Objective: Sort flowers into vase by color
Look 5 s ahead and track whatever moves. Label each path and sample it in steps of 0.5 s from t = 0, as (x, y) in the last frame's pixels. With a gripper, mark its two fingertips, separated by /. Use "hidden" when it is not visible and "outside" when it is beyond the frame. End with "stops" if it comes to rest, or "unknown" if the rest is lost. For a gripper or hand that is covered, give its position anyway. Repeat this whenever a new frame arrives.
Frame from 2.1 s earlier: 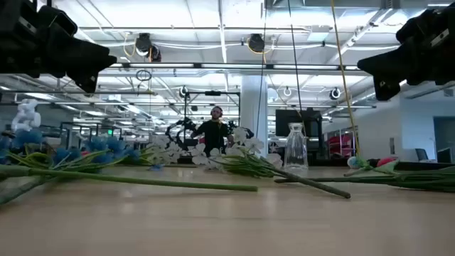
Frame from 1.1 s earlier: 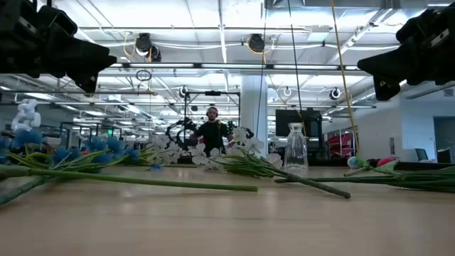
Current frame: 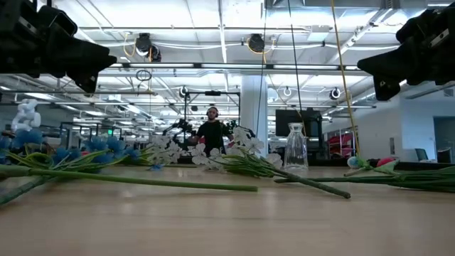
robot's right gripper: (358, 65)/(358, 65) (352, 42)/(352, 42) (325, 50)/(325, 50) (267, 60)/(267, 60) (255, 80)/(255, 80) (250, 83)/(259, 86) (247, 82)/(262, 87) (247, 82)/(261, 87) (247, 82)/(261, 87) (246, 81)/(261, 86) (240, 99)/(264, 106)

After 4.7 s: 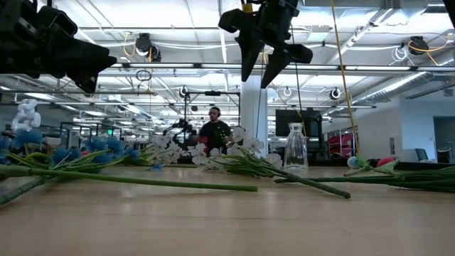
white flower bunch: (247, 161) (247, 161) (247, 161) (245, 162) (237, 133) (256, 48) hidden hidden hidden hidden hidden
robot's right gripper: (245, 82)/(262, 88) (239, 115)/(266, 120) (238, 151)/(268, 151) (233, 184)/(255, 181) (227, 159)/(228, 159) (238, 38)/(239, 39) (240, 2)/(240, 3) outside outside outside outside

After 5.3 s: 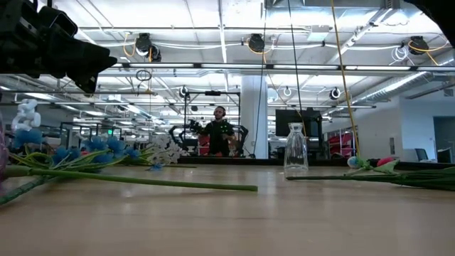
robot's right gripper: outside outside outside outside outside (213, 21)/(236, 43) (299, 104)/(323, 108) (352, 127)/(379, 129) (367, 145)/(391, 145) (379, 166)/(395, 166) (384, 175)/(386, 175)

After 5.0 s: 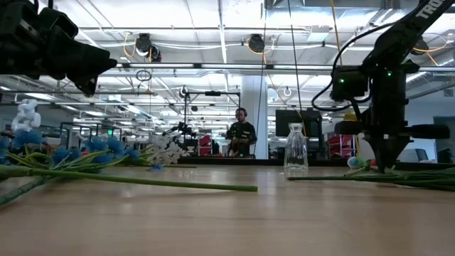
red tulip: (387, 168) (355, 122) (304, 47) (288, 54) (289, 68) (292, 89) (288, 97) (283, 100) stops
robot's left gripper: (115, 64)/(108, 57) (115, 64)/(108, 57) (115, 64)/(108, 57) (115, 64)/(108, 57) (115, 64)/(108, 57) (115, 64)/(108, 57) (115, 64)/(108, 57) (115, 64)/(108, 57) (115, 64)/(108, 57) (114, 61)/(107, 51) (118, 47)/(113, 36)
robot's right gripper: (384, 175)/(386, 175) (337, 106)/(337, 107) (302, 28)/(302, 28) (285, 41)/(285, 41) (285, 55)/(285, 55) (288, 74)/(288, 74) (286, 74)/(291, 78) (311, 74)/(318, 82) (356, 124)/(357, 125) (389, 136)/(389, 136) (403, 134)/(403, 134)

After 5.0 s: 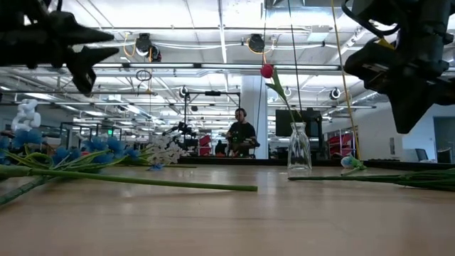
white flower bunch: (148, 155) (148, 155) (148, 155) (148, 155) (148, 155) (144, 135) (140, 110) (127, 31) (120, 4) (120, 1) hidden
robot's left gripper: (118, 47)/(113, 36) (114, 63)/(116, 56) (108, 101)/(112, 100) (107, 126)/(114, 127) (114, 145)/(121, 149) (113, 163)/(117, 167) (119, 118)/(120, 118) (122, 27)/(122, 26) outside outside outside
robot's right gripper: (403, 134)/(403, 134) (391, 134)/(391, 134) (392, 135)/(392, 135) (387, 134)/(387, 134) (387, 134)/(387, 134) (385, 134)/(385, 134) (372, 130)/(372, 130) (355, 123)/(355, 123) (350, 120)/(350, 120) stops

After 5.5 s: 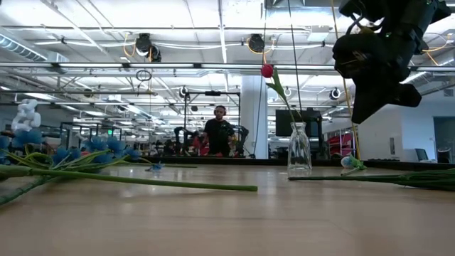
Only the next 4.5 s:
robot's right gripper: (354, 123)/(354, 123) (358, 125)/(358, 125) (355, 121)/(355, 121) (343, 115)/(343, 115) (349, 135)/(349, 135) (343, 133)/(343, 133) (341, 132)/(341, 132) (341, 131)/(341, 131) (345, 129)/(345, 129) (340, 125)/(340, 125)

